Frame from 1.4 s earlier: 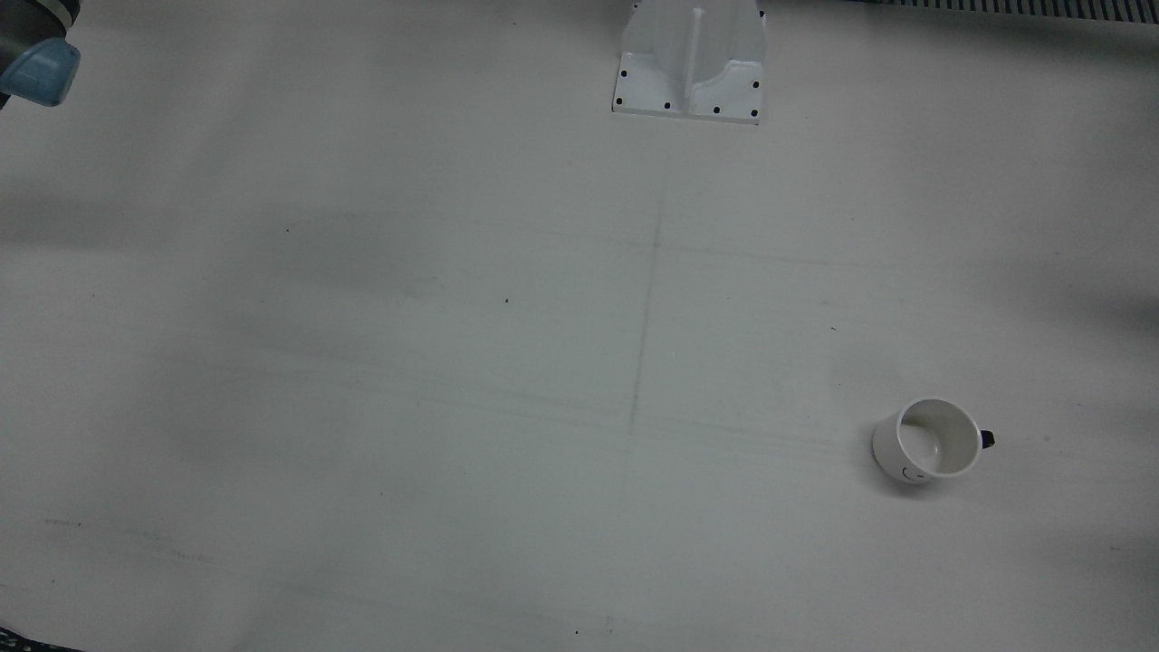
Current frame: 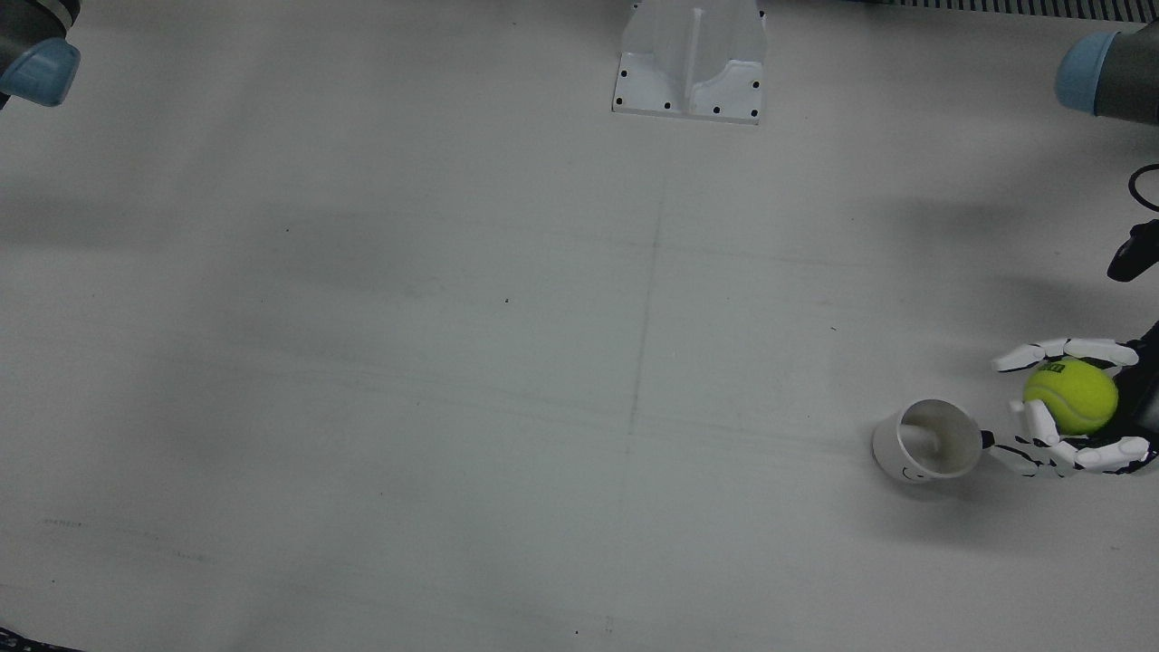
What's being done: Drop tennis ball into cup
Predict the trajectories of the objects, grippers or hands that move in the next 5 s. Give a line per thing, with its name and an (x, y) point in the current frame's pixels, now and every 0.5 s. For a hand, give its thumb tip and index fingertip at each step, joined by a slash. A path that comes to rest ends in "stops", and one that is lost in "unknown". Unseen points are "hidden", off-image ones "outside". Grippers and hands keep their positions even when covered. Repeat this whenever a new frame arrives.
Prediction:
yellow tennis ball: (1070, 397) (1043, 397) (1016, 398) (991, 397) (979, 391) (970, 387) (965, 392) (960, 398) (948, 415) (935, 432) (925, 446)
robot hand: (994, 366)/(1029, 402) (970, 366)/(1002, 402) (946, 366)/(975, 402) (924, 365)/(951, 401) (912, 358)/(941, 393) (905, 354)/(931, 398) (911, 357)/(926, 441) (916, 360)/(922, 480) outside outside outside

